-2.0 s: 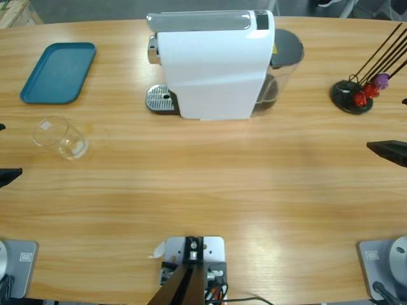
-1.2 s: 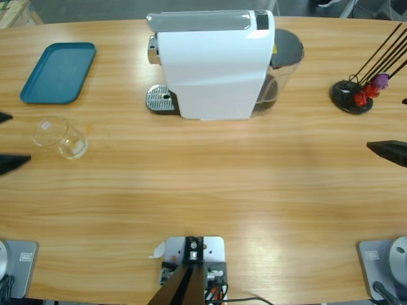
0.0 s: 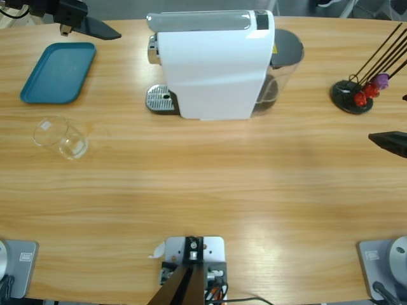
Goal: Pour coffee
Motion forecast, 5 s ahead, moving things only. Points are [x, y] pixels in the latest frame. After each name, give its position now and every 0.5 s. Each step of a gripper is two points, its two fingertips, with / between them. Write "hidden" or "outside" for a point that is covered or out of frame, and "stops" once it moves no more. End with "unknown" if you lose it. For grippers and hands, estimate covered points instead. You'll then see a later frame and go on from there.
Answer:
silver coffee machine lever: [198, 21] [198, 21] [198, 21] [198, 21] [213, 14] [225, 9] [234, 8] [242, 8] [248, 8] stops
robot's left gripper: [102, 26]/outside [127, 20]/outside [128, 12]/outside [139, 8]/[139, 8] [138, 5]/[138, 5] outside outside [69, 36]/[66, 95] [39, 86]/[59, 118] stops
robot's right gripper: [393, 141]/outside [382, 140]/outside [380, 140]/outside [380, 139]/outside [380, 140]/outside [379, 140]/outside [388, 120]/outside [383, 88]/outside [383, 86]/outside [389, 87]/[401, 87] [394, 86]/[394, 86]

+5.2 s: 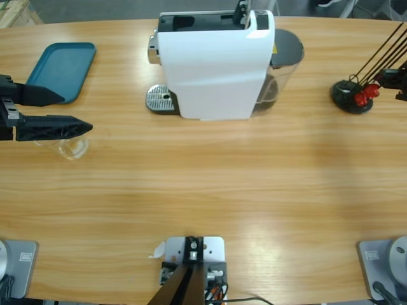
purple coffee capsule: [383, 78] [397, 58] hidden [307, 21] [216, 11] hidden hidden hidden hidden hidden hidden
robot's left gripper: [41, 93]/[63, 122] [46, 102]/[68, 130] [48, 105]/[69, 133] [52, 103]/[71, 138] [27, 85]/[46, 114] [24, 79]/[42, 107] [24, 79]/[42, 108] [27, 80]/[43, 109] [26, 78]/[42, 107] [26, 78]/[42, 107] [27, 74]/[39, 108]
robot's right gripper: [397, 83]/[397, 83] outside outside [380, 19]/[380, 19] outside [178, 13]/[178, 13] [188, 11]/[192, 3] [194, 15]/[197, 7] [161, 25]/outside [249, 23]/[291, 36] outside

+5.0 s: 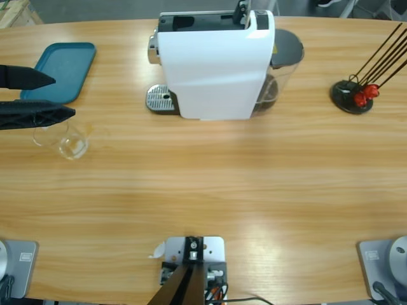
silver coffee machine lever: [248, 8] [245, 8] [238, 8] [221, 8] [202, 10] [199, 12] [197, 13] [198, 16] [198, 20] stops
robot's left gripper: [27, 74]/[39, 108] [28, 77]/[40, 112] [30, 78]/[42, 114] [33, 87]/[46, 124] [34, 89]/[46, 125] [34, 90]/[47, 126] [34, 90]/[47, 126] [34, 90]/[47, 126] [35, 91]/[47, 127] [35, 88]/[48, 125] [32, 88]/[45, 126]
robot's right gripper: outside outside outside outside outside [184, 0]/[184, 0] [182, 8]/[182, 8] [174, 13]/[174, 13] [166, 36]/[166, 36] [155, 36]/[207, 32] outside

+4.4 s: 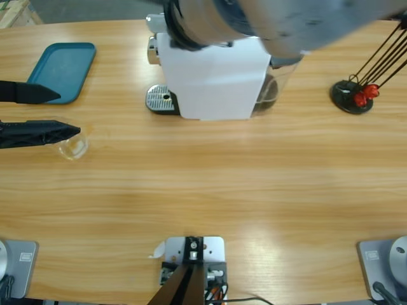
clear glass cup: [61, 138] [61, 138] [61, 138] [61, 138] [61, 138] [61, 138] [61, 138] [66, 130] [87, 110] [123, 93] [146, 83]
robot's left gripper: [35, 91]/[48, 127] [33, 86]/[46, 124] [9, 116]/[23, 162] outside [1, 117]/[28, 147] [27, 116]/[51, 141] [41, 120]/[54, 133] [46, 121]/[54, 130] [79, 72]/[83, 85] [123, 65]/[125, 78] [138, 64]/[140, 75]
robot's right gripper: [159, 29]/[202, 36] outside [276, 81]/[313, 41] [299, 86]/[335, 49] [285, 76]/[321, 47] [282, 74]/[316, 47] [278, 74]/[312, 48] [278, 75]/[312, 48] [285, 77]/[319, 52] [330, 46]/[367, 27] [332, 57]/[368, 36]

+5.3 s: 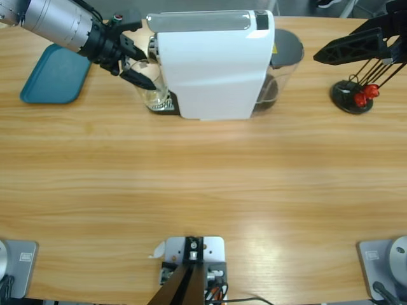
robot's left gripper: [141, 62]/[142, 73] [148, 61]/[149, 73] [146, 50]/[150, 84] [134, 43]/[141, 75] [109, 49]/[115, 84] [15, 94]/[40, 114] [9, 113]/[34, 135] [11, 112]/[36, 134] stops
robot's right gripper: [332, 57]/[368, 36] [332, 57]/[368, 36] [332, 57]/[368, 36] [332, 57]/[368, 36] [338, 56]/[366, 40] outside outside outside outside [276, 6]/[276, 6] [274, 8]/[274, 8]

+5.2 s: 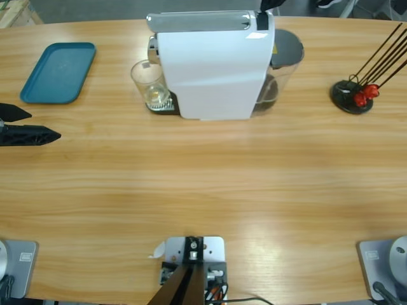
robot's left gripper: [13, 110]/[38, 131] [17, 110]/[41, 135] [36, 116]/[46, 157] [27, 128]/[33, 178] [32, 144]/[34, 195] [32, 146]/[30, 200] [33, 148]/[31, 201] [16, 149]/[4, 211] outside/[7, 157] outside/[22, 92] [9, 36]/[36, 72]
robot's right gripper: [265, 11]/[282, 7] outside [318, 83]/[344, 55] [285, 146]/[311, 102] [310, 163]/[333, 112] [312, 162]/[336, 113] [314, 166]/[338, 117] [319, 153]/[347, 107] [319, 152]/[347, 106] [316, 144]/[345, 98] [301, 129]/[333, 84]

